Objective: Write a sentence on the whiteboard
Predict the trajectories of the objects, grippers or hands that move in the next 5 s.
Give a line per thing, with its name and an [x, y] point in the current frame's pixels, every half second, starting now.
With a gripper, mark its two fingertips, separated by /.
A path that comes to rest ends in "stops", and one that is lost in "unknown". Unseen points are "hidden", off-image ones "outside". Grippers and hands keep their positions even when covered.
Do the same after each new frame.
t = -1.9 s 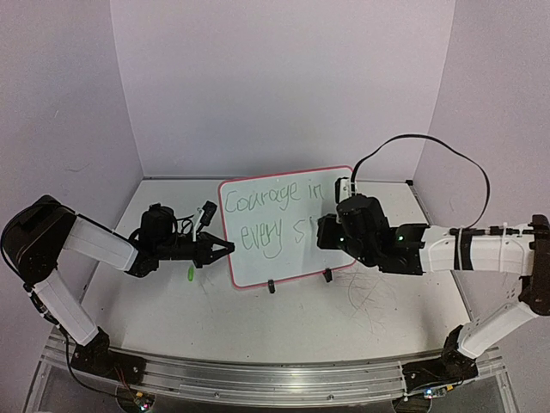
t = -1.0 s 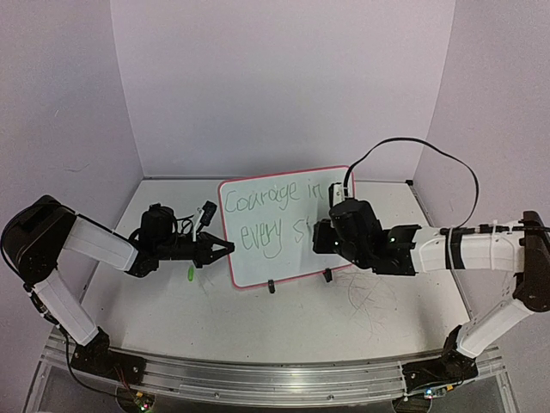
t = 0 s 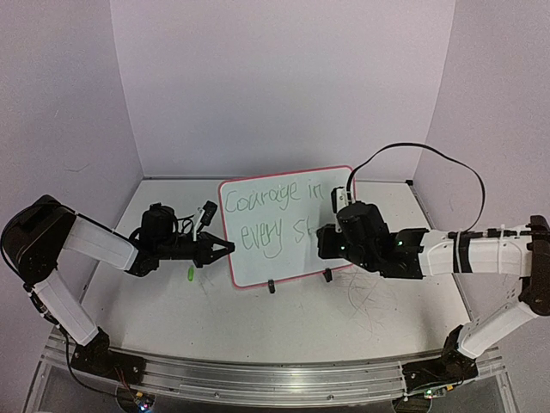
white marker pen: [328, 236] [323, 233] [331, 232] [336, 232] [334, 234] [333, 231] [334, 231] [334, 241] [343, 230] stops
robot's right gripper: [320, 233]/[322, 233] [314, 228]/[317, 228] [336, 220]/[338, 220] [326, 230]/[328, 230] [327, 230]/[329, 231] [332, 228]/[335, 228] [325, 227]/[327, 227] [328, 238]/[330, 238] [335, 224]/[337, 224] stops

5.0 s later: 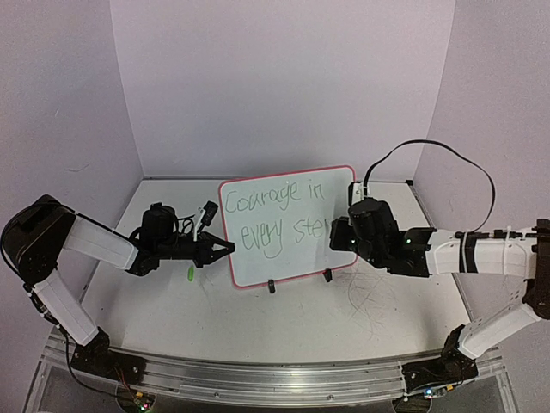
white marker pen: [340, 228] [342, 240] [342, 240] [343, 230] [343, 228] [342, 225] [347, 230] [351, 231] [355, 232] [355, 238] [351, 239]
robot's right gripper: [335, 224]/[337, 224] [335, 229]/[337, 230] [335, 246]/[338, 247] [337, 228]/[339, 228] [335, 221]/[337, 222] [336, 221]/[338, 221] [341, 228]/[343, 228] [333, 236]/[335, 237] [348, 224]/[350, 225] [349, 233]/[351, 234] [345, 236]/[347, 237]

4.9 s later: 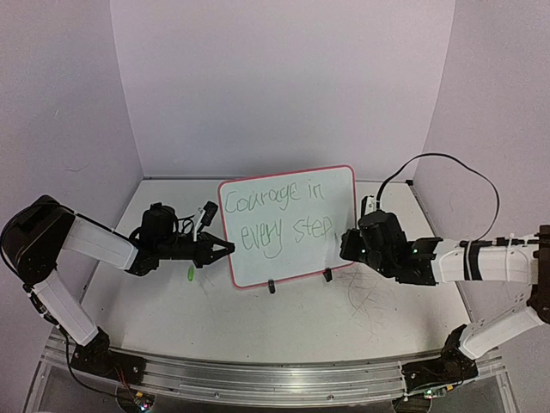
white marker pen: [352, 239] [349, 237] [368, 226] [385, 226] [391, 228] [388, 231] [375, 236] [372, 234] [362, 231] [288, 217] [240, 183]
green marker cap: [191, 274] [191, 274] [191, 274] [191, 274] [191, 274] [191, 274] [191, 274] [191, 274] [185, 256] [190, 186] [186, 154]
robot's left gripper: [232, 247]/[232, 248] [232, 247]/[232, 248] [231, 247]/[232, 248] [231, 247]/[232, 248] [225, 243]/[228, 245] [210, 229]/[219, 234] [177, 255]/[192, 253] [185, 268]/[197, 267] [185, 262]/[186, 262] [177, 162]/[178, 161] [181, 144]/[181, 143]
robot's right gripper: [345, 237]/[347, 237] [343, 235]/[345, 236] [357, 226]/[358, 226] [379, 222]/[381, 223] [383, 223]/[385, 223] [382, 226]/[383, 227] [366, 234]/[369, 234] [364, 228]/[366, 228] [358, 231]/[360, 231] [279, 219]/[281, 218] [238, 173]/[240, 172]

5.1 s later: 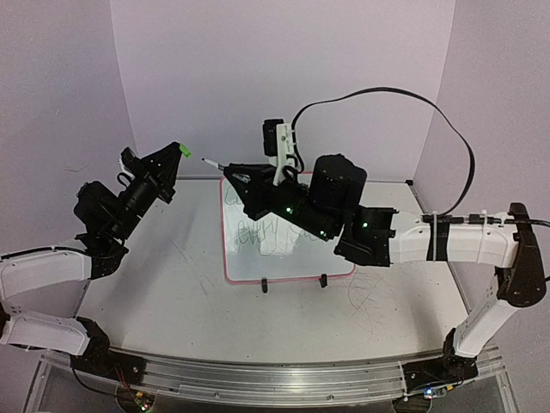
white marker pen: [232, 173] [225, 170] [220, 170] [217, 174] [217, 172] [211, 170] [204, 170] [208, 160] [226, 170] [253, 174] [278, 178]
green marker cap: [184, 150] [185, 152] [186, 153] [187, 154] [186, 153] [184, 152] [188, 152] [193, 140] [208, 154] [227, 160] [246, 167]
robot's left gripper: [179, 148]/[178, 146] [180, 150]/[178, 148] [180, 150]/[179, 148] [181, 151]/[180, 149] [181, 151]/[180, 149] [179, 150]/[178, 148] [183, 152]/[182, 150] [205, 158]/[205, 158] [203, 175]/[200, 168] [240, 168]/[230, 156] [247, 167]/[240, 161]
robot's right gripper: [228, 170]/[230, 169] [219, 167]/[221, 167] [215, 166]/[217, 166] [211, 171]/[213, 170] [212, 169]/[214, 168] [206, 165]/[209, 164] [199, 167]/[202, 166] [205, 144]/[207, 143] [229, 166]/[231, 166] [283, 157]/[285, 156] [271, 176]/[272, 175]

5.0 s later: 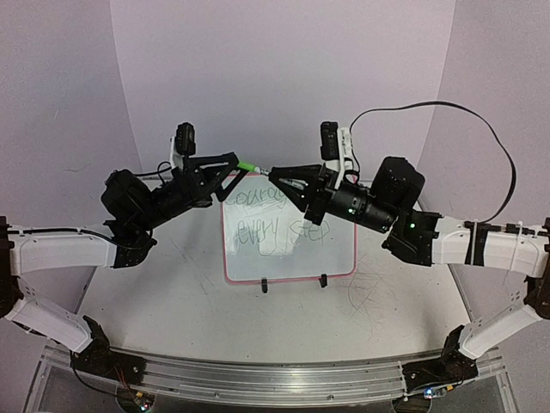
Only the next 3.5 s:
white marker pen: [278, 177] [272, 184] [258, 169] [237, 193] [205, 244] [203, 299] [201, 304] [199, 308]
green marker cap: [246, 166] [242, 175] [227, 156] [211, 177] [187, 226] [194, 280] [194, 285] [194, 290]
robot's left gripper: [246, 167]/[237, 159] [245, 164]/[242, 161] [238, 150]/[237, 148] [231, 149]/[231, 147] [191, 215]/[193, 213] [196, 284]/[199, 283] [179, 270]/[198, 264] [134, 113]/[161, 99]
robot's right gripper: [272, 174]/[273, 173] [266, 183]/[267, 182] [252, 172]/[253, 171] [243, 176]/[255, 171] [307, 197]/[337, 187] [335, 185]/[369, 179] [357, 173]/[395, 173] [440, 99]/[473, 117]

